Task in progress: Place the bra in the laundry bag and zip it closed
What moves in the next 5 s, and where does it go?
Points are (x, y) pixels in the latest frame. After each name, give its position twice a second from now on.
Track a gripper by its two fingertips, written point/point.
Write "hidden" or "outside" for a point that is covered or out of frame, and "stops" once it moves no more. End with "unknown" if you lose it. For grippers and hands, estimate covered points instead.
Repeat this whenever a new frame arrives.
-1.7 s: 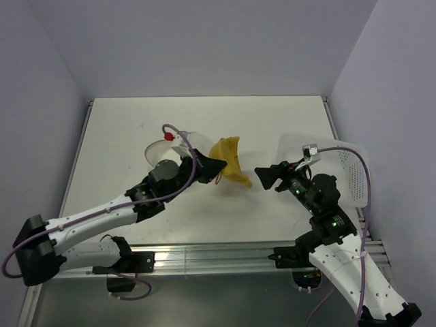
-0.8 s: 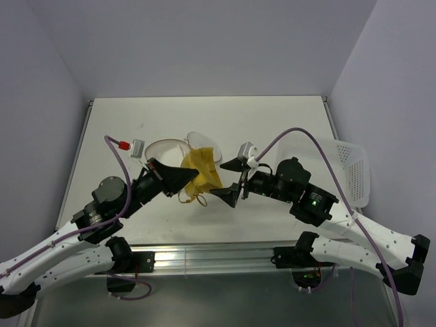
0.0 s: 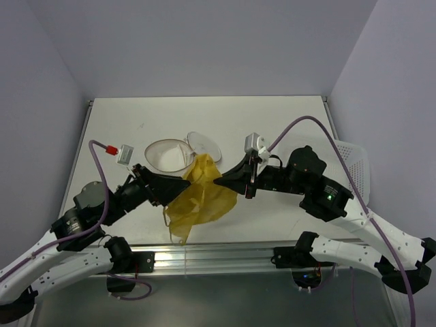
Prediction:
yellow bra: (200, 196) (218, 199) (222, 210) (223, 223) (221, 222) (222, 220) (221, 223) (216, 238) (214, 243) (219, 226) (221, 214)
robot's left gripper: (181, 178)/(190, 181) (183, 187)/(194, 196) (187, 187)/(198, 202) (203, 204)/(203, 222) (207, 214)/(206, 221) (208, 216)/(205, 231) (209, 225)/(209, 225) (200, 227)/(200, 227) (211, 220)/(211, 220) (216, 205)/(216, 205) (214, 199)/(214, 199)
robot's right gripper: (214, 179)/(214, 179) (218, 184)/(218, 184) (226, 207)/(226, 207) (229, 213)/(229, 213) (232, 206)/(232, 206) (230, 198)/(230, 198) (231, 192)/(231, 192) (220, 162)/(223, 156) (241, 193)/(240, 170) (231, 213)/(229, 187) (225, 201)/(226, 195)

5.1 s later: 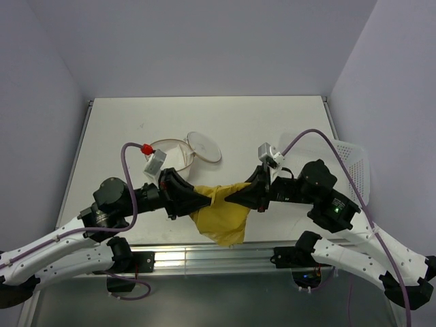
yellow bra: (221, 212) (215, 202) (214, 190) (194, 155) (175, 135) (174, 133) (171, 148) (175, 163) (176, 170) (177, 173) (180, 172)
round white mesh laundry bag: (176, 159) (176, 159) (176, 159) (176, 159) (176, 159) (176, 160) (176, 160) (177, 165) (178, 176) (172, 169) (176, 175)
robot's left gripper: (213, 196)/(213, 199) (170, 171)/(179, 182) (175, 176)/(188, 183) (144, 186)/(158, 177) (134, 165)/(146, 154) (151, 161)/(153, 160) (152, 163)/(152, 163) (162, 159)/(162, 159) (171, 163)/(171, 163) (172, 176)/(172, 176) (170, 170)/(170, 170)
robot's right gripper: (225, 196)/(225, 196) (218, 190)/(218, 190) (219, 176)/(219, 176) (199, 140)/(199, 140) (187, 119)/(187, 119) (177, 124)/(177, 124) (177, 139)/(177, 139) (183, 165)/(183, 165) (173, 157)/(173, 157) (173, 168)/(174, 168) (173, 164)/(192, 161)

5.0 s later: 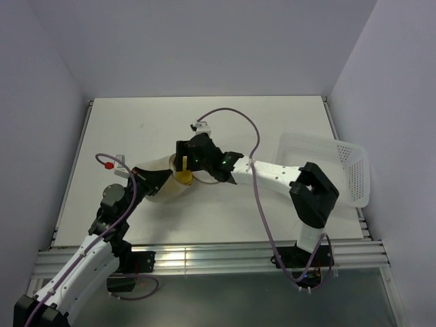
yellow bra: (180, 172) (181, 171) (182, 171) (189, 173) (200, 174) (199, 176) (204, 173) hidden (200, 182) (199, 179) (196, 174)
round white mesh laundry bag: (176, 176) (177, 176) (177, 176) (186, 176) (203, 175) (203, 176) (203, 173) (197, 178) (197, 177) (197, 174) (201, 167)
robot's left gripper: (170, 170)/(170, 170) (170, 171)/(170, 171) (170, 171)/(170, 171) (171, 172)/(171, 172) (174, 171)/(174, 171) (175, 171)/(175, 171) (182, 169)/(182, 169) (180, 172)/(180, 172) (177, 169)/(177, 169) (179, 159)/(179, 159) (179, 154)/(181, 153)
robot's right gripper: (175, 163)/(194, 160) (216, 159)/(224, 160) (225, 167)/(230, 168) (236, 160)/(236, 160) (240, 145)/(240, 145) (233, 145)/(233, 145) (210, 148)/(210, 148) (172, 175)/(181, 167) (225, 162)/(234, 162) (215, 163)/(224, 163) (218, 170)/(231, 171)

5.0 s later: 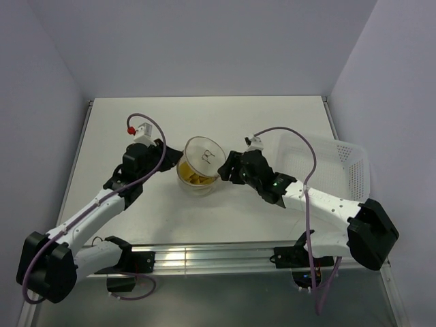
robot's left gripper: (178, 154)/(182, 153) (168, 162)/(176, 159) (203, 186)/(210, 184) (206, 183)/(214, 180) (203, 182)/(212, 180) (204, 180)/(211, 177) (206, 176)/(214, 174) (205, 173)/(213, 171) (206, 172)/(211, 171) (206, 173)/(210, 171) (209, 171)/(210, 171)
robot's right gripper: (219, 170)/(231, 171) (218, 166)/(231, 168) (215, 171)/(228, 176) (217, 168)/(226, 172) (220, 166)/(220, 166) stops

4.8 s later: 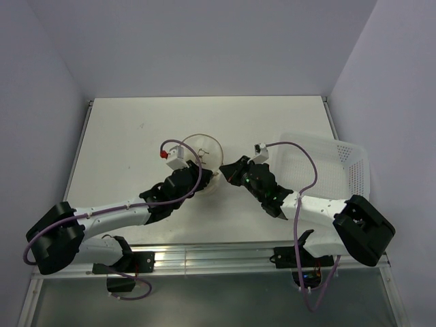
round white mesh laundry bag: (201, 164) (202, 164) (199, 164) (192, 164) (195, 171) (197, 175) (196, 172) (186, 168) (186, 172) stops
robot's left gripper: (208, 172)/(211, 171) (210, 171)/(211, 171) (198, 174)/(199, 174) (181, 174)/(181, 174) (195, 175)/(195, 175) (201, 178)/(201, 178) (195, 181)/(195, 181) (176, 182)/(177, 182) (190, 183)/(190, 183) (192, 181)/(192, 181) (188, 183)/(189, 183)
robot's right gripper: (221, 167)/(221, 167) (222, 166)/(222, 166) (222, 161)/(222, 161) (210, 146)/(210, 146) (213, 161)/(226, 163) (209, 175)/(215, 177) (213, 173)/(213, 173) (203, 149)/(203, 149) (209, 166)/(219, 168) (197, 177)/(204, 179) (201, 171)/(201, 171)

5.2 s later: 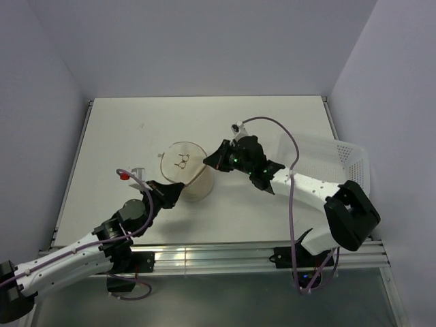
round white mesh laundry bag: (187, 171) (179, 171) (183, 179) (185, 179) (185, 176) (185, 176) (186, 177) (188, 178) (191, 174) stops
robot's left gripper: (182, 183)/(182, 183) (181, 183)/(181, 183) (192, 177)/(192, 177) (192, 177)/(192, 177) (172, 184)/(173, 184) (185, 183)/(185, 183) (192, 179)/(193, 179) (192, 179)/(192, 179) (183, 184)/(183, 184) (164, 169)/(181, 167) (141, 171)/(160, 169)
robot's right gripper: (205, 160)/(205, 160) (193, 151)/(199, 151) (203, 167)/(212, 167) (201, 171)/(201, 171) (203, 157)/(203, 157) (203, 161)/(215, 162) (202, 177)/(212, 178) (200, 170)/(200, 170) (203, 165)/(203, 165) (204, 157)/(219, 161) (226, 148)/(242, 149)

